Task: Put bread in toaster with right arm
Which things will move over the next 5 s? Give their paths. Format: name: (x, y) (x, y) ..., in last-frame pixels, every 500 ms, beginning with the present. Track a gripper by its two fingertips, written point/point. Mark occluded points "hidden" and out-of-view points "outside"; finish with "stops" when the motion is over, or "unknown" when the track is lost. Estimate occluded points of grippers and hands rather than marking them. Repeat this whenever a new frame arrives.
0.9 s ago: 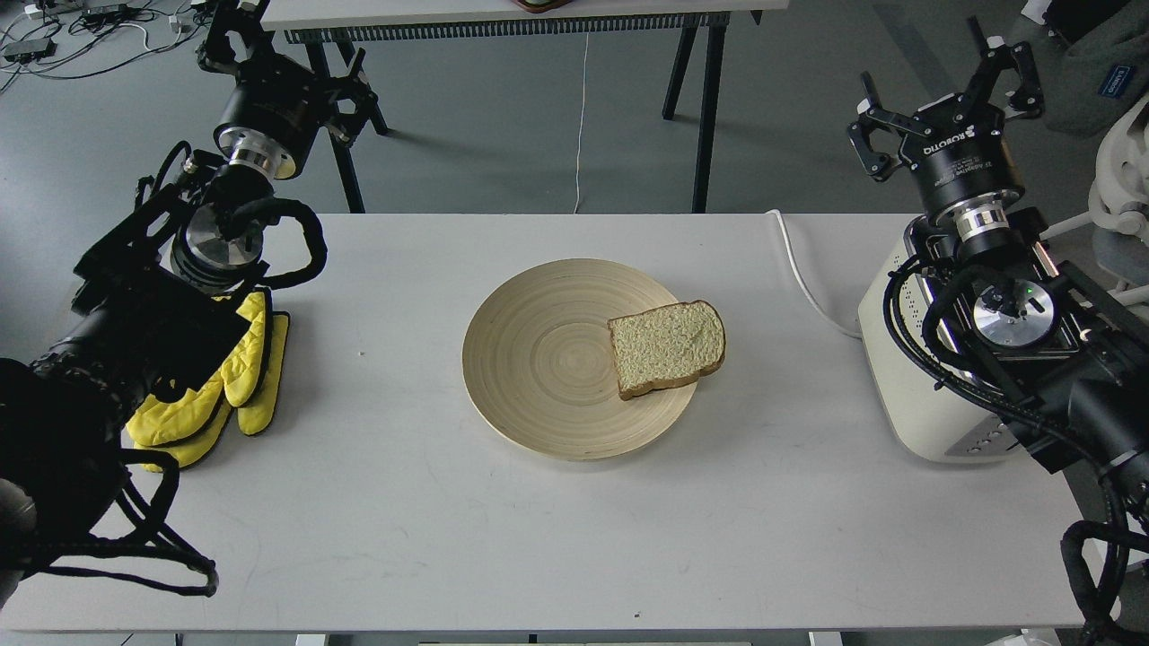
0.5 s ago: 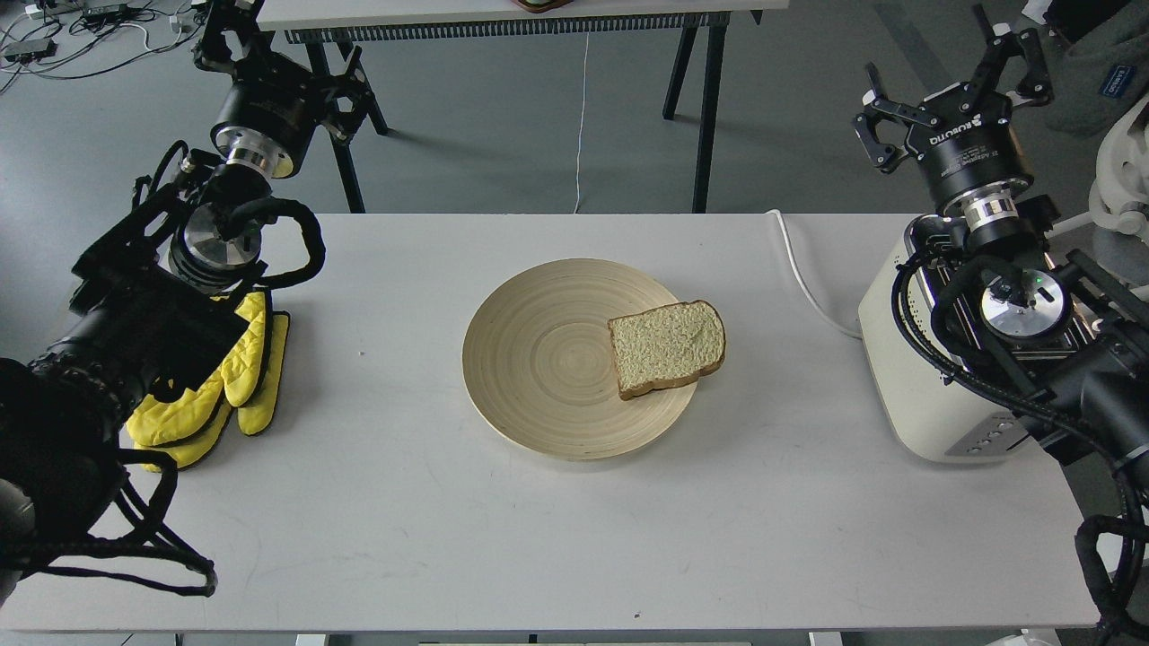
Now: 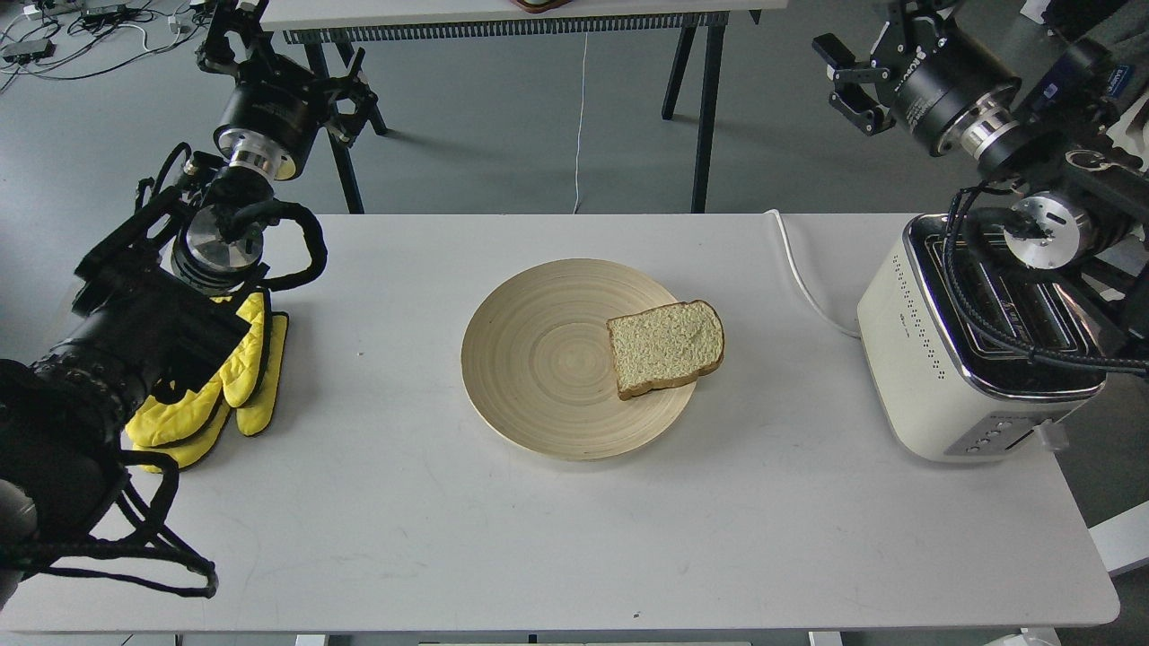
slice of bread: (666, 348) (666, 348) (666, 348) (666, 348) (664, 347) (663, 345) (715, 247) (862, 181) (1012, 200) (1042, 258) (1037, 270)
robot's right gripper: outside/(830, 33) (692, 159)/(735, 192) (690, 273)/(736, 282) (715, 313)/(752, 321) (709, 319)/(731, 324) (715, 320)/(715, 320) (734, 241)/(734, 241) (905, 106)/(905, 106) (1094, 149)/(1094, 149) (1111, 204)/(1111, 204) (1087, 225)/(1108, 223)

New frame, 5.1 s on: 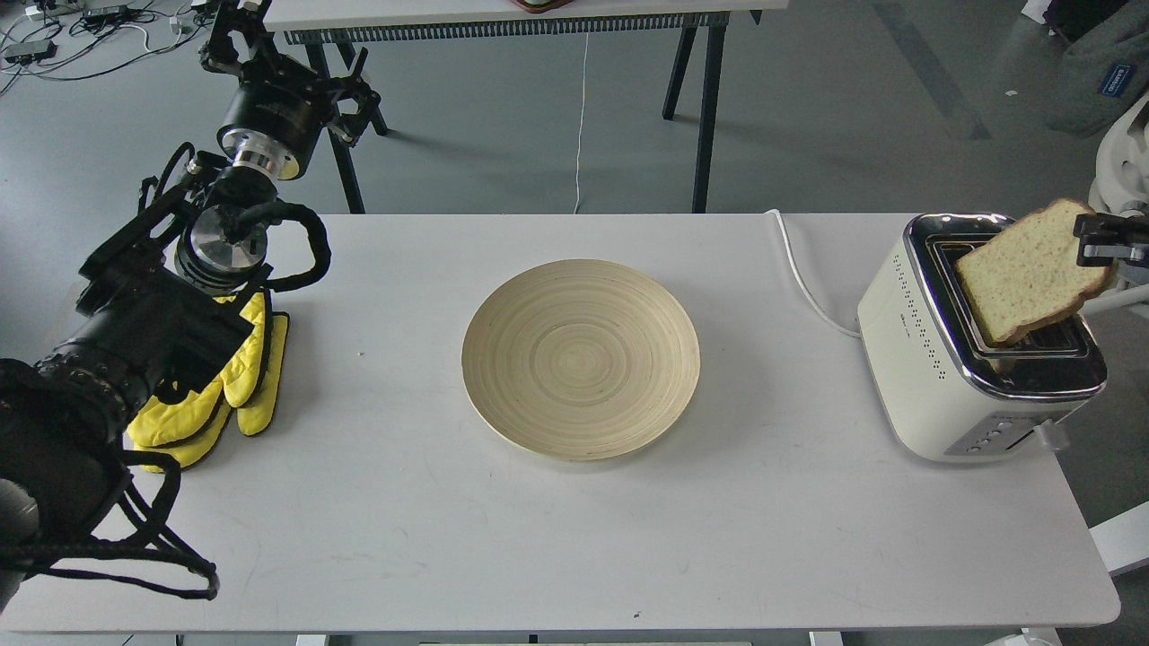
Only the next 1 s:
slice of bread: (1036, 271) (986, 294) (987, 296)
robot's right gripper: (1077, 223)/(1111, 219) (1018, 192)/(1109, 183) outside/(942, 47)

